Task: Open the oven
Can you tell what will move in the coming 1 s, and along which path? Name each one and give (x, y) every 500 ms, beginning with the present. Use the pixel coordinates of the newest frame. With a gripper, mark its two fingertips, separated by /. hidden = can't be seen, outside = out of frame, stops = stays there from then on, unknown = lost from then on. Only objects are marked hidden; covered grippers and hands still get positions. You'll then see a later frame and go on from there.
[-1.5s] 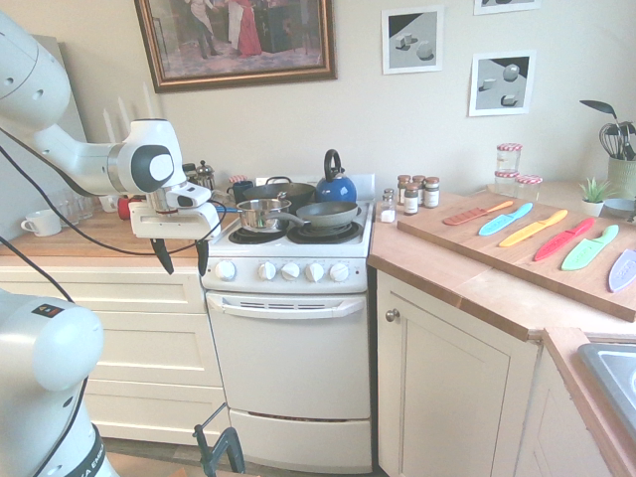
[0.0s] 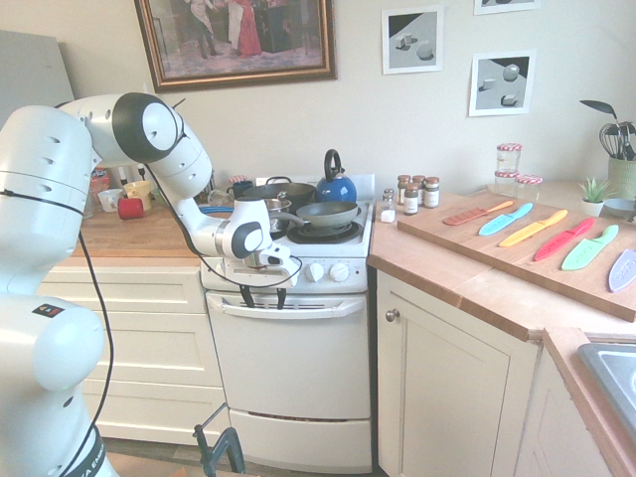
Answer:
white oven door: (292, 355) (290, 360) (283, 381)
robot gripper: (251, 308)/(280, 309) (258, 327)/(290, 328) (254, 385)/(290, 387)

